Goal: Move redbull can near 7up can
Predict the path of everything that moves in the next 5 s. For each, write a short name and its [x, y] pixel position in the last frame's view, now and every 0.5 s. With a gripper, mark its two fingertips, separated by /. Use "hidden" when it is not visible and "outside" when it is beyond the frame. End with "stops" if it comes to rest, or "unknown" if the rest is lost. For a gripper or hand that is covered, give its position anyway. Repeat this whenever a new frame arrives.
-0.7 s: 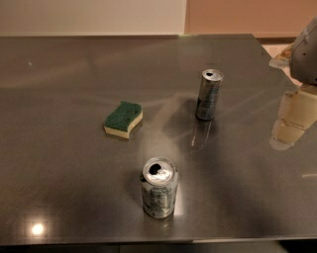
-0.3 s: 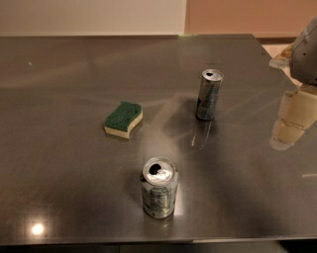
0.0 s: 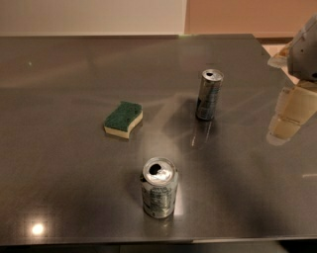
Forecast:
slim redbull can: [209, 95] [209, 95] [209, 95] [209, 95] [209, 95] [209, 95] [209, 95] [209, 93] [210, 94] [210, 99] [209, 110]
robot gripper: [275, 141]/[269, 62] [262, 128]/[262, 59] [248, 119]/[253, 58] [234, 111]/[244, 58] [223, 107]/[236, 59] [214, 106]/[230, 60] [207, 104]/[224, 61] [205, 97]/[214, 75] [205, 96]/[211, 80] [206, 102]/[210, 83] [207, 114]/[209, 90]

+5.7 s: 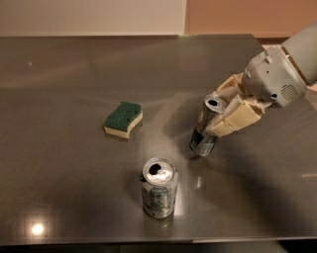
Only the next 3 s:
slim redbull can: [208, 126] [205, 138] [201, 151] [198, 159] [194, 167] [192, 163] [190, 163]
robot gripper: [209, 131]/[208, 101] [206, 145]/[202, 113] [204, 159]/[196, 126] [200, 167]/[191, 133] [196, 175]/[186, 140] [199, 178]/[182, 130] [220, 201]/[178, 113]

